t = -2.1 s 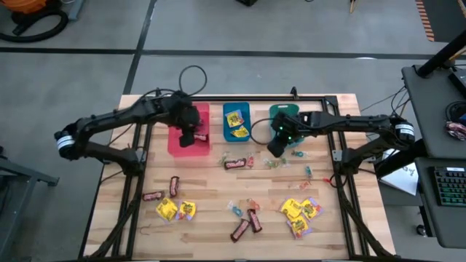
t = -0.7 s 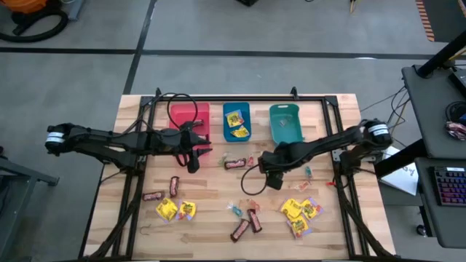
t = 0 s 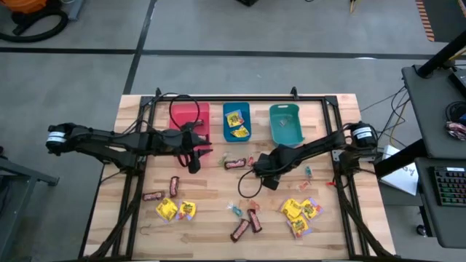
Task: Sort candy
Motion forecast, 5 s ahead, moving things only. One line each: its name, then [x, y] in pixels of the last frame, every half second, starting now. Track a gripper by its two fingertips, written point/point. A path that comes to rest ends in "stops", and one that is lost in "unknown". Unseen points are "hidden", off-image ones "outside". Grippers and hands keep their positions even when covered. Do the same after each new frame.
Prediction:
robot's left gripper: [211, 145]/[212, 150] [212, 145]/[213, 149] [212, 146]/[213, 151] [215, 151]/[216, 156] [216, 156]/[216, 161] [216, 157]/[216, 162] [218, 157]/[219, 162] [229, 162]/[230, 167] [233, 165]/[233, 172] [234, 162]/[235, 174] [237, 161]/[238, 171]
robot's right gripper: [273, 170]/[275, 165] [273, 168]/[273, 168] [267, 164]/[267, 164] [281, 136]/[281, 136] [294, 122]/[294, 122] [288, 120]/[290, 118] [286, 121]/[288, 118] [280, 133]/[282, 129] [276, 142]/[277, 138] stops

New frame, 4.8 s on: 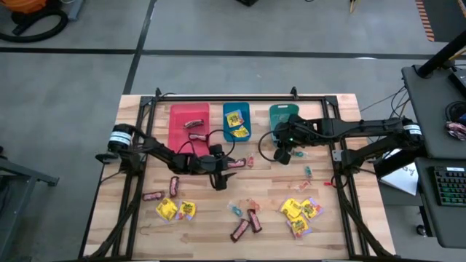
brown chocolate bar: [235, 164] [235, 164] [235, 166] [237, 164] [210, 141] hidden hidden hidden hidden hidden hidden
robot's left gripper: [235, 161]/[236, 172] [236, 163]/[237, 171] [236, 166]/[237, 169] [237, 164]/[237, 167] [209, 140]/[211, 143] [184, 122]/[187, 123] [183, 122]/[186, 123] [183, 122]/[189, 126] [194, 130]/[199, 134] stops
robot's right gripper: [274, 141]/[276, 138] [275, 143]/[277, 139] [275, 143]/[276, 139] [274, 143]/[275, 139] [274, 143]/[275, 139] [273, 142]/[274, 138] [273, 142]/[274, 138] [272, 142]/[274, 139] [273, 162]/[276, 159] [279, 163]/[285, 159] [282, 166]/[288, 162]

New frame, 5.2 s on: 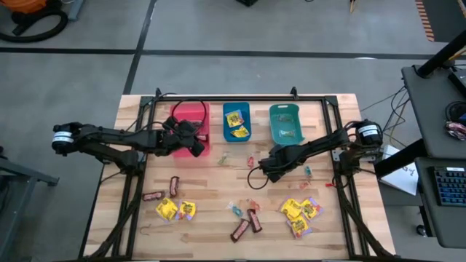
robot's left gripper: [194, 127]/[199, 132] [194, 127]/[199, 132] [196, 132]/[201, 137] [204, 146]/[207, 151] [208, 156]/[210, 162] [209, 157]/[212, 163] [195, 173]/[197, 179] [174, 179]/[179, 183] [172, 178]/[177, 183] [173, 179]/[176, 182] [183, 179]/[184, 181]
robot's right gripper: [282, 166]/[287, 163] [284, 165]/[284, 165] [273, 160]/[273, 160] [287, 125]/[287, 125] [293, 118]/[294, 118] [290, 120]/[295, 117] [283, 126]/[288, 123] [280, 127]/[284, 124] stops

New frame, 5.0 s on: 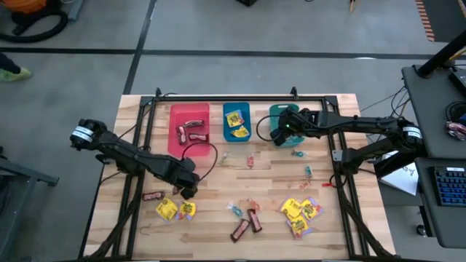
brown chocolate bar: [178, 186] hidden hidden hidden hidden hidden hidden hidden hidden [182, 119] [182, 119]
robot's left gripper: [183, 179]/[184, 181] [201, 161]/[202, 164] [194, 134]/[195, 136] [183, 114]/[184, 116] [184, 113]/[185, 114] [184, 114]/[186, 116] [182, 113]/[187, 117] [193, 114]/[197, 119] [201, 143]/[202, 149] [199, 148]/[200, 155] [199, 148]/[199, 155]
robot's right gripper: [279, 127]/[283, 124] [279, 127]/[283, 124] [277, 126]/[280, 123] [277, 126]/[280, 123] [277, 126]/[280, 123] [277, 126]/[280, 123] [277, 126]/[279, 124] [267, 140]/[269, 138] [257, 160]/[260, 157] [254, 165]/[257, 163] [246, 163]/[254, 159]

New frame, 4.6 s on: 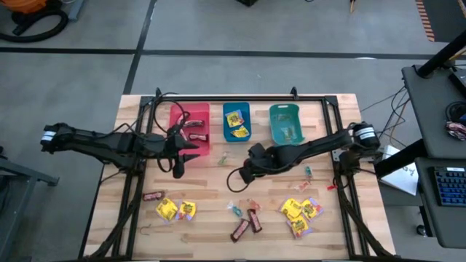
robot's left gripper: [199, 148]/[200, 155] [199, 148]/[199, 155] [199, 149]/[200, 155] [199, 149]/[200, 155] [199, 149]/[200, 155] [201, 150]/[203, 156] [212, 158]/[214, 164] [218, 161]/[220, 167] [224, 164]/[227, 170] [225, 161]/[228, 166] [224, 158]/[227, 164]
robot's right gripper: [252, 166]/[256, 163] [247, 162]/[254, 159] [248, 164]/[255, 160] [249, 163]/[250, 163] [246, 157]/[246, 157] [273, 123]/[274, 123] [287, 118]/[287, 117] [284, 119]/[287, 116] [282, 122]/[285, 119] [280, 125]/[283, 122] [279, 126]/[283, 123]

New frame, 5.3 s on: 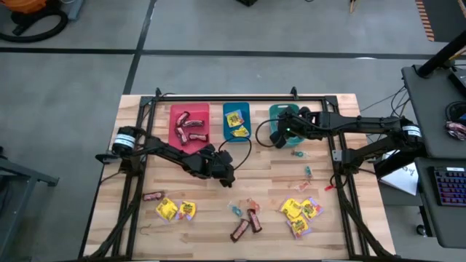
green hard candy: hidden hidden hidden [241, 169] [248, 168] [252, 169] [252, 169] [260, 150] hidden hidden hidden
robot's left gripper: [224, 159]/[227, 164] [227, 165]/[227, 165] [240, 170]/[240, 170] [239, 170]/[239, 170] [244, 169]/[244, 169] [251, 170]/[251, 170] [250, 170]/[250, 170] [243, 167]/[243, 172] [222, 172]/[222, 176] [214, 181]/[215, 185] [204, 192]/[205, 195]
robot's right gripper: [279, 127]/[282, 124] [276, 134]/[279, 131] [261, 162]/[262, 157] [254, 172]/[254, 165] [252, 173]/[253, 162] [253, 171]/[254, 164] [254, 169]/[254, 168] [273, 137]/[273, 137] [287, 127]/[287, 127] [285, 129]/[288, 127] [283, 130]/[290, 126]

